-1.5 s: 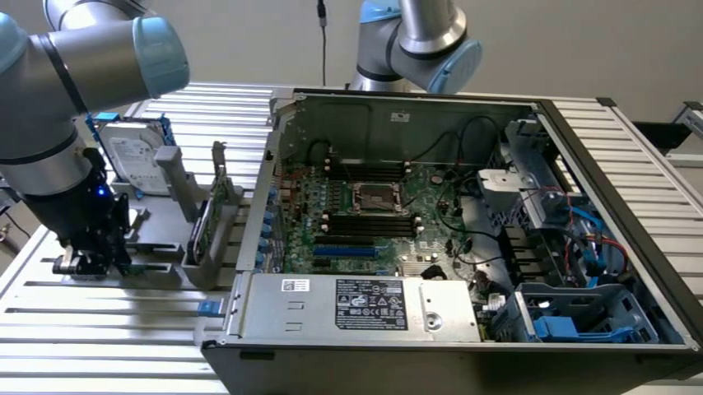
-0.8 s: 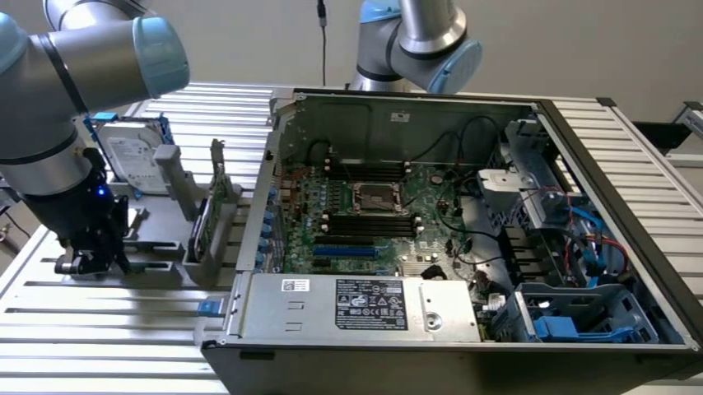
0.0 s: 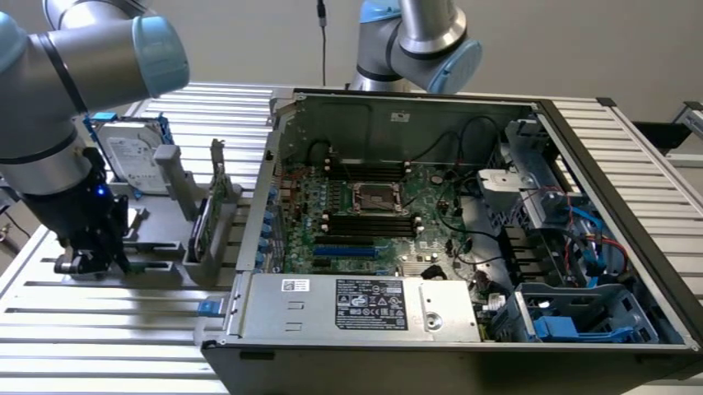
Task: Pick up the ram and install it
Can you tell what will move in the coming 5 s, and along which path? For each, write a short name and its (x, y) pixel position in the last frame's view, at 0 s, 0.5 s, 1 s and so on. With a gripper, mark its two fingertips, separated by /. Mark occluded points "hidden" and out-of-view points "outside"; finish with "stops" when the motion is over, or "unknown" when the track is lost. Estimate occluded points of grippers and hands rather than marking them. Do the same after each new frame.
green RAM stick: (121, 267) (119, 264) (117, 262) (112, 256) (107, 248) (101, 239) (96, 229) (98, 218) (107, 206) (120, 194) (132, 187)
gripper: (120, 267)/(119, 270) (119, 266)/(117, 268) (117, 263)/(115, 266) (113, 259)/(112, 261) (106, 249)/(105, 252) (99, 239)/(97, 242) (92, 229)/(91, 232) (95, 218)/(93, 220) (105, 206)/(103, 209) (118, 194)/(116, 197) (131, 184)/(130, 187)

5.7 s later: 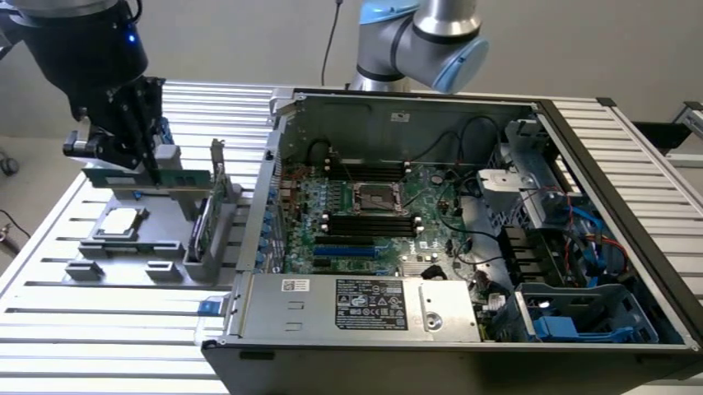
green RAM stick: (148, 179) (157, 172) (166, 165) (177, 158) (193, 156) (210, 155) (230, 153) (250, 152) (271, 151) (293, 150) (313, 149)
gripper: (149, 178)/(147, 181) (158, 172)/(156, 174) (166, 164)/(165, 167) (177, 158)/(175, 160) (192, 155)/(191, 157) (210, 153)/(209, 156) (230, 152)/(229, 155) (250, 151)/(249, 154) (270, 150)/(269, 153) (291, 150)/(291, 152) (311, 149)/(311, 151)

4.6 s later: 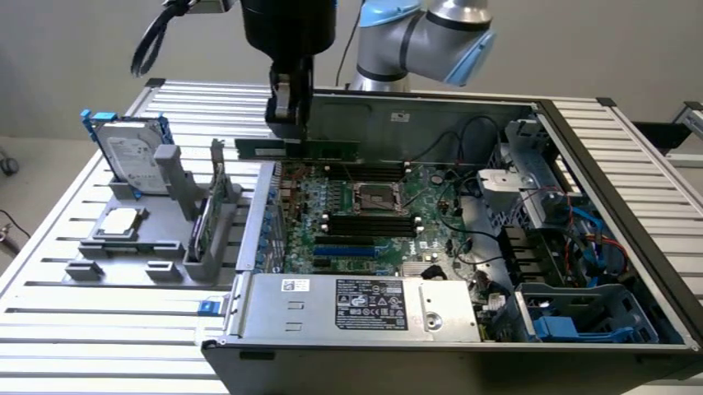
green RAM stick: (298, 150) (316, 149) (333, 149) (351, 151) (367, 153) (379, 156) (384, 160) (385, 162) (383, 165) (382, 167) (381, 170)
gripper: (295, 150)/(295, 152) (315, 149)/(315, 151) (331, 148)/(331, 151) (348, 150)/(348, 152) (366, 153)/(366, 156) (380, 155)/(380, 157) (384, 158)/(384, 161) (384, 163)/(384, 165) (383, 168)/(383, 170) stops

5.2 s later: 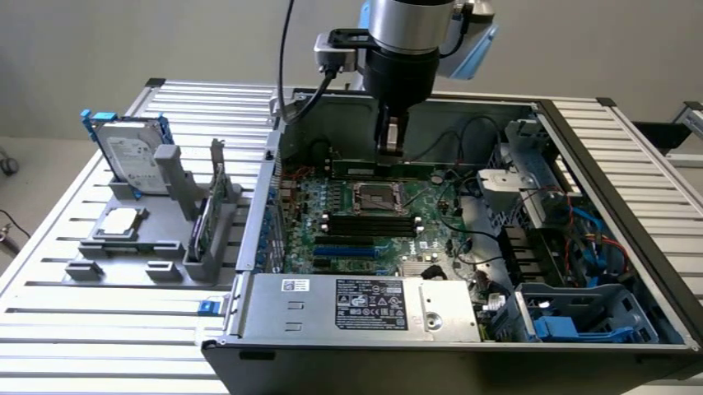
green RAM stick: (381, 170) (381, 170) (380, 171) (380, 173) (377, 178) (376, 183) (375, 188) (375, 193) (375, 198) (375, 203) (375, 208)
gripper: (381, 170)/(381, 172) (381, 170)/(381, 172) (381, 170)/(381, 172) (379, 173)/(379, 175) (376, 178)/(376, 180) (374, 183)/(374, 185) (373, 188)/(373, 190) (373, 193)/(373, 195) (373, 197)/(373, 200) (373, 202)/(373, 204) (373, 207)/(373, 209)

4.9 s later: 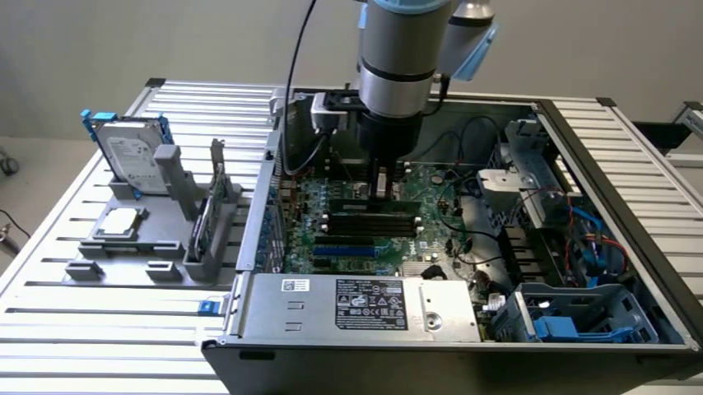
green RAM stick: (375, 207) (375, 212) (374, 217) (374, 219) stops
gripper: (373, 206)/(373, 208) (373, 211)/(373, 213) (373, 215)/(373, 217) (373, 219)/(372, 221) stops

